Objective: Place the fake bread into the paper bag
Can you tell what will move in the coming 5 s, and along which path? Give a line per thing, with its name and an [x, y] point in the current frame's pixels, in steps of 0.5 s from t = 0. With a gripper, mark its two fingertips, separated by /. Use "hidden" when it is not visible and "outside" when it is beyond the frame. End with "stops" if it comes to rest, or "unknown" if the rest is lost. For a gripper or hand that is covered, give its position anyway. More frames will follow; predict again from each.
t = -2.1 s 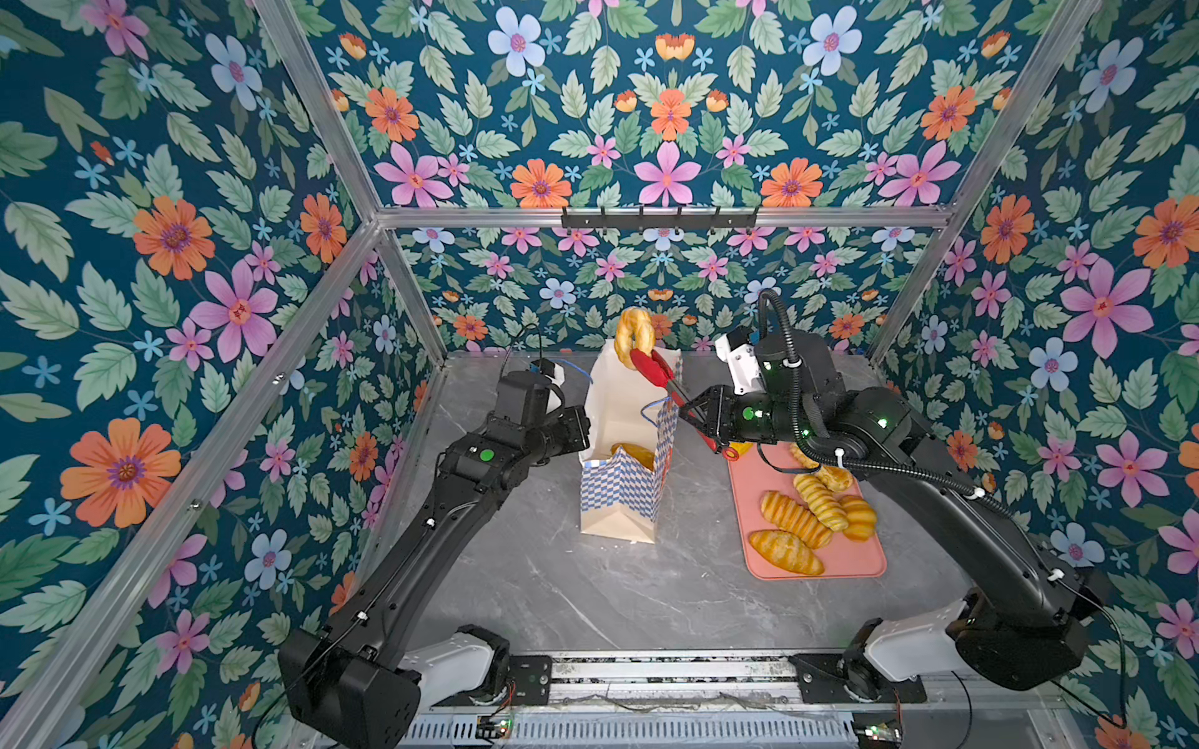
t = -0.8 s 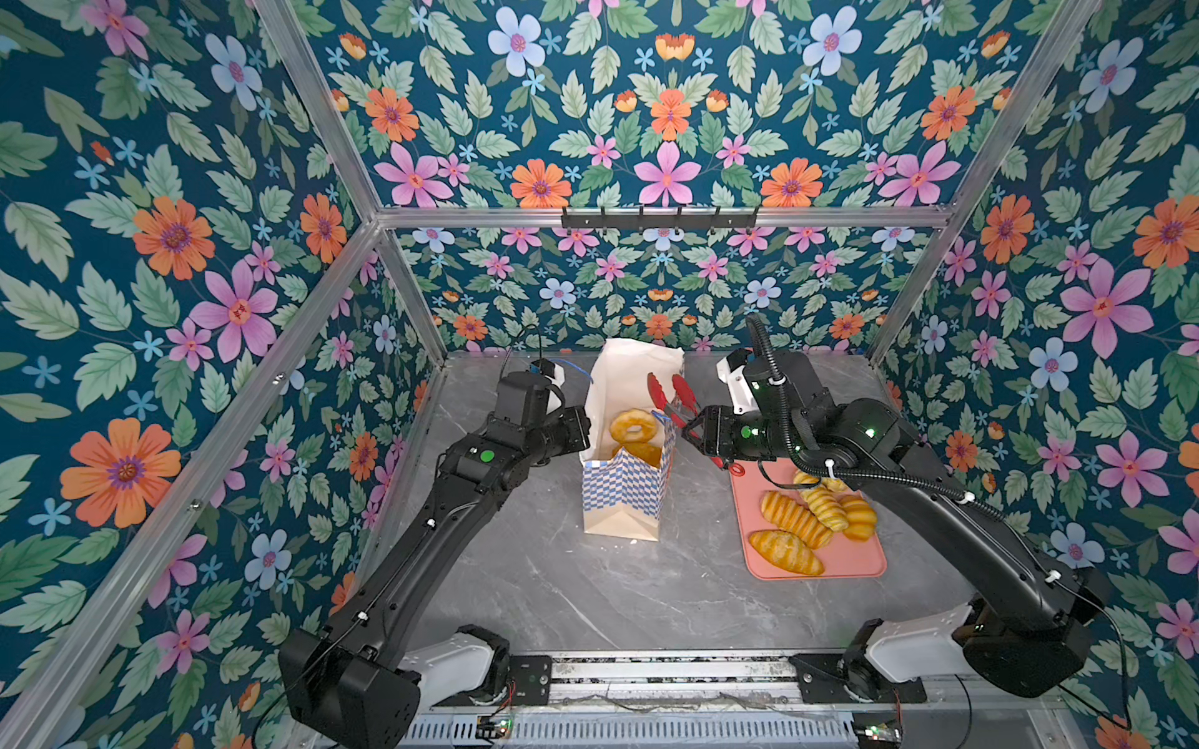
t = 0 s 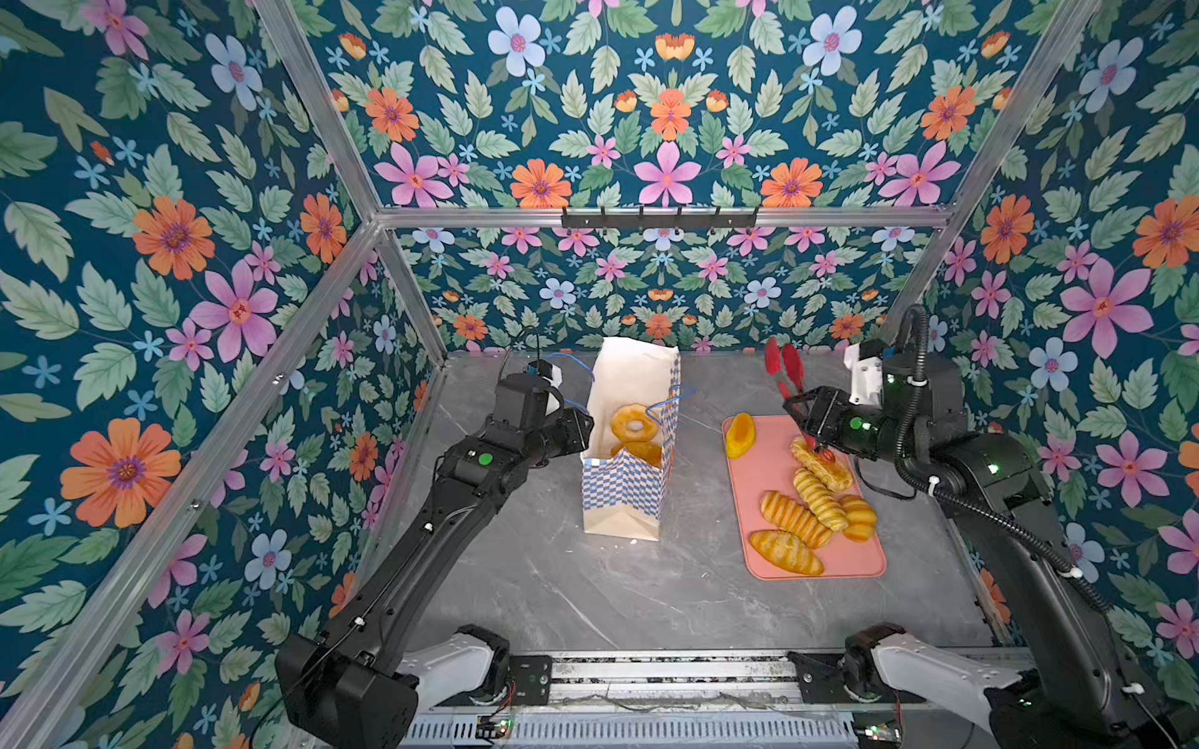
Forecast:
flat oval yellow bread: [740, 436] [740, 436] [740, 436] [740, 436] [740, 436] [739, 436] [738, 433] [746, 423] [751, 393] [721, 345] [670, 328]
red tongs: [802, 399] [792, 453] [782, 458] [773, 458] [766, 451] [765, 450] [768, 451] [778, 448] [780, 422] [756, 385] [705, 372]
robot's right gripper: [784, 403]/[801, 412] [772, 447]/[786, 459] [762, 449]/[777, 464] [756, 451]/[773, 467] [751, 448]/[769, 464] [749, 448]/[764, 461] [756, 453]/[766, 462] [766, 448]/[776, 456] [778, 425]/[787, 433] [762, 390]/[770, 397] [687, 377]/[697, 382]

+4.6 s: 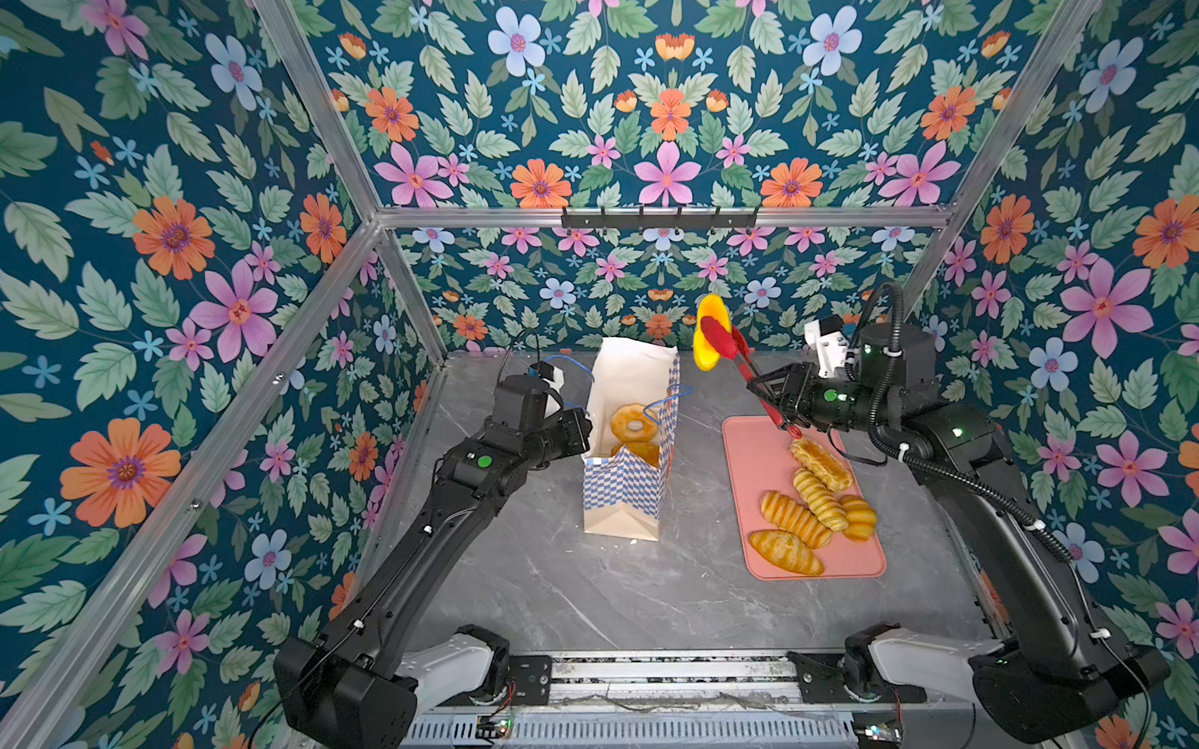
flat oval yellow bread: [710, 331] [655, 327] [609, 329] [619, 349] [642, 365] [653, 375] [636, 428] stops
red tongs: [747, 374] [689, 371] [641, 373] [650, 392] [670, 404] [681, 408] [679, 398] [736, 388] [792, 433] [835, 485] [840, 500]
robot's right gripper: [749, 383]/[758, 389] [674, 378]/[683, 382] [644, 380]/[653, 385] [649, 400]/[659, 405] [669, 411]/[681, 416] [673, 414]/[691, 421] [667, 406]/[686, 413] [713, 388]/[732, 395] [804, 436]/[821, 449] [815, 477]/[832, 492] [823, 502]/[841, 517]

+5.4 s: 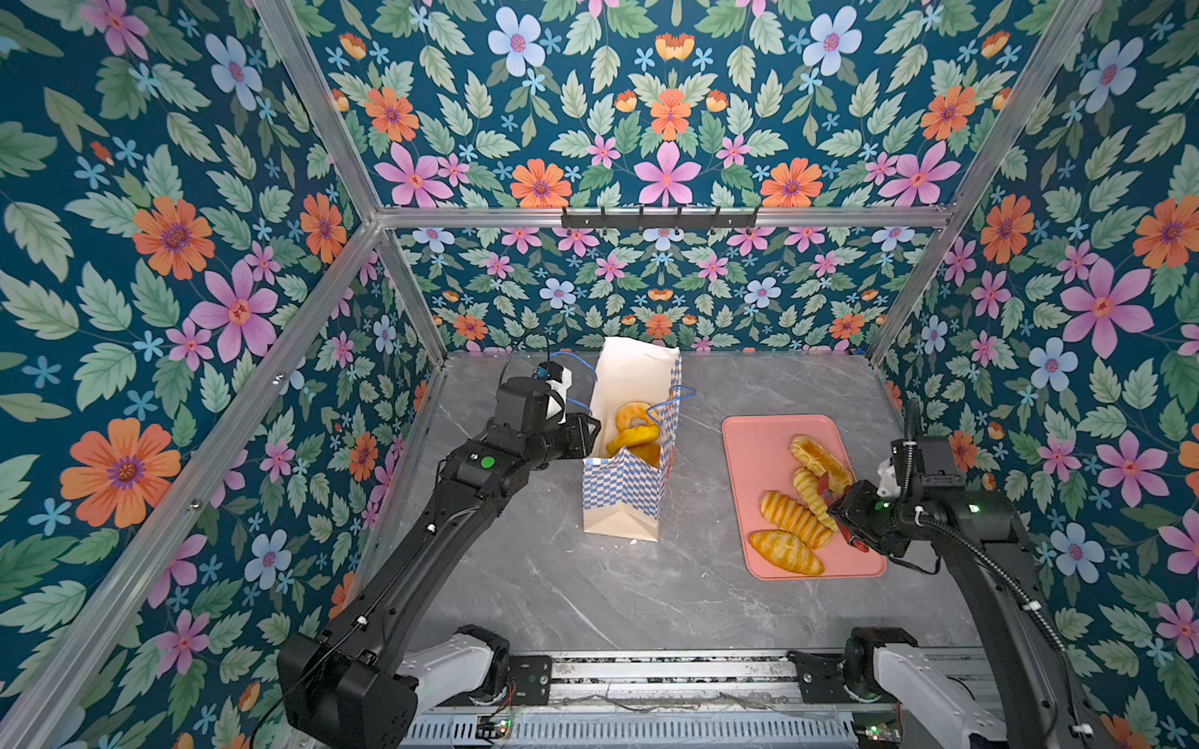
long ridged bread: [817, 500] [819, 500] [817, 500] [817, 499] [816, 497] [815, 494] [813, 491] [807, 476] [800, 454] [790, 424] [775, 386]
red tongs: [843, 507] [836, 498] [818, 491] [805, 486] [800, 482] [800, 479] [800, 476] [810, 469] [815, 457] [810, 436] [801, 405]
robot's right gripper: [829, 511]/[849, 527] [821, 500]/[845, 508] [805, 508]/[832, 504] [800, 508]/[827, 501] [794, 508]/[820, 499] [798, 507]/[819, 499] [800, 490]/[815, 486] [799, 482]/[815, 479] [808, 470]/[823, 470] [806, 445]/[821, 447] [800, 416]/[814, 418]

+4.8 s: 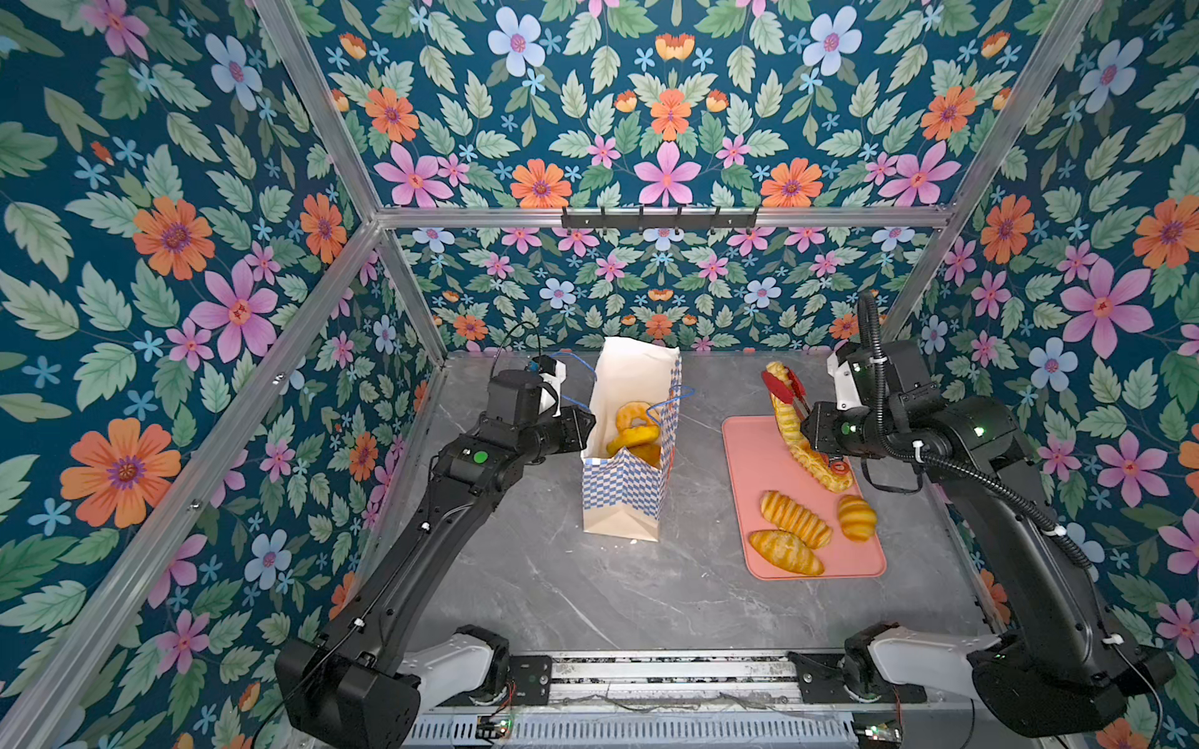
long ridged bread: [783, 403] [755, 360] [697, 313] [643, 313] [623, 342] [630, 362] [634, 377] [638, 395] [634, 437] [628, 449] [628, 449]
red tongs: [806, 419] [787, 382] [739, 336] [687, 333] [660, 353] [663, 372] [667, 384] [673, 389] [676, 387] [687, 375] [753, 400]
robot's right gripper: [803, 427]/[818, 429] [789, 386]/[802, 388] [741, 339]/[750, 342] [692, 339]/[699, 342] [666, 363]/[674, 365] [670, 379]/[678, 382] [670, 394]/[679, 395] [670, 399]/[686, 402] [668, 397]/[688, 401] [678, 384]/[695, 387] [755, 395]/[772, 400]

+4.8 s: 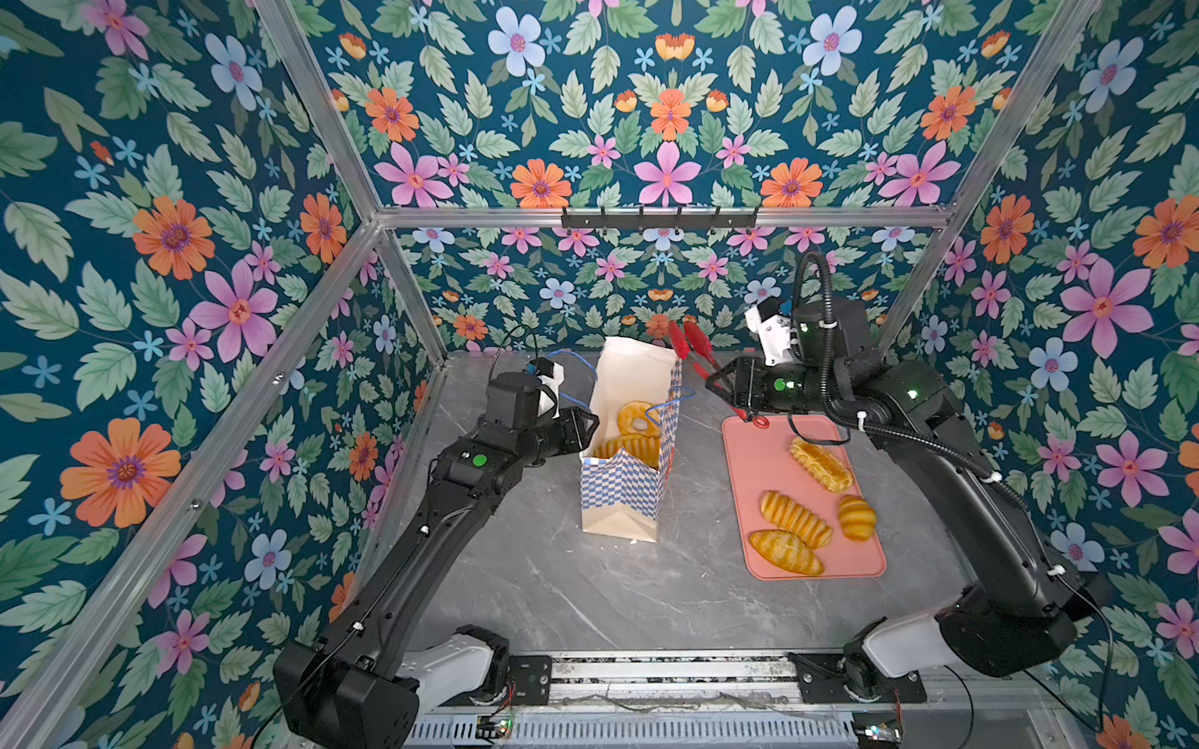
long golden bread with pale topping: [819, 463] [819, 463] [819, 463] [819, 463] [816, 462] [799, 456] [782, 451] stops
red tongs: [716, 373] [796, 431] [860, 472] [875, 480] [866, 484] [848, 481] [835, 471] [835, 460] [815, 451] [799, 444] [793, 447]
robot's right gripper: [708, 381]/[725, 384] [796, 435]/[813, 443] [834, 467]/[847, 482] [859, 471]/[870, 488] [849, 476]/[859, 493] [815, 473]/[825, 489] [818, 469]/[829, 483] [813, 459]/[827, 468] [777, 461]/[796, 462] stops

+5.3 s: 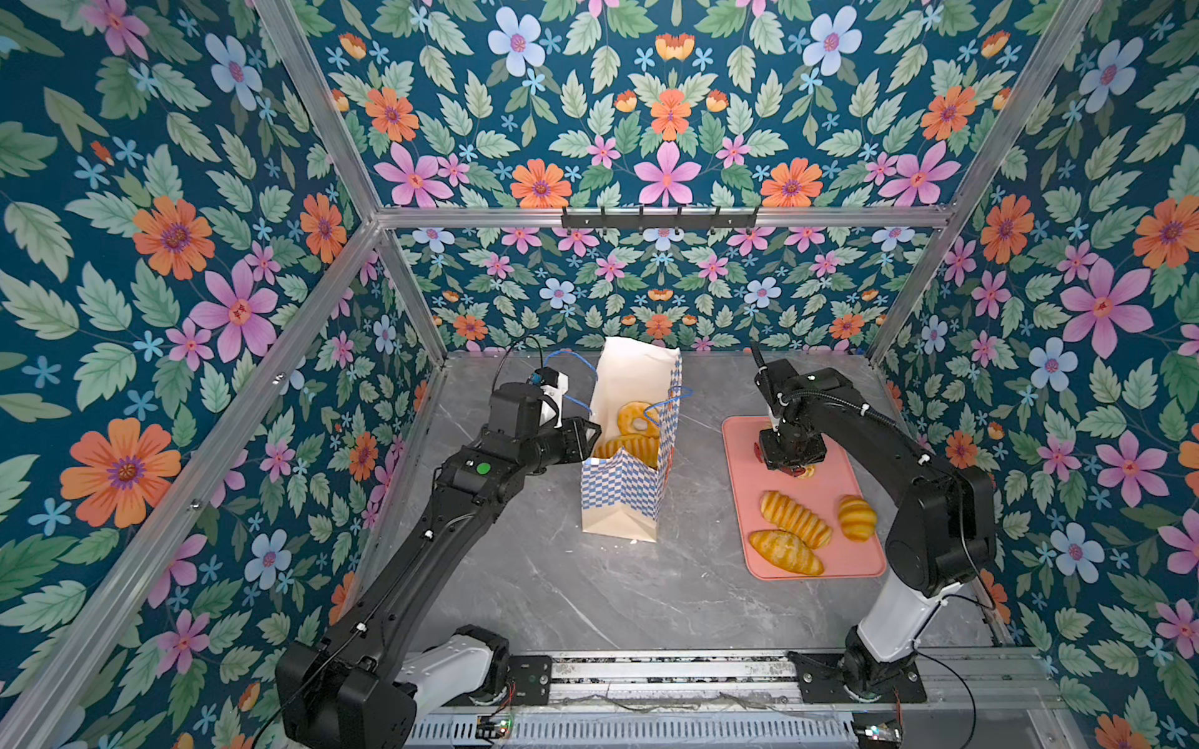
long golden bread with pale topping: [789, 451] [793, 441] [785, 425] [755, 388] [714, 322] [636, 318] [625, 340] [634, 364] [637, 384] [633, 400] [629, 416]
red tongs: [789, 449] [795, 445] [800, 438] [777, 412] [746, 357] [674, 352] [663, 368] [670, 385] [683, 394] [704, 390] [725, 386]
robot's right gripper: [773, 467]/[800, 463] [790, 461]/[808, 459] [799, 449]/[811, 449] [780, 420]/[790, 422] [756, 362]/[764, 366] [675, 357]/[683, 360] [663, 387]/[672, 390] [669, 405]/[685, 409] [669, 399]/[687, 404] [670, 394]/[691, 398] [720, 392]/[740, 397]

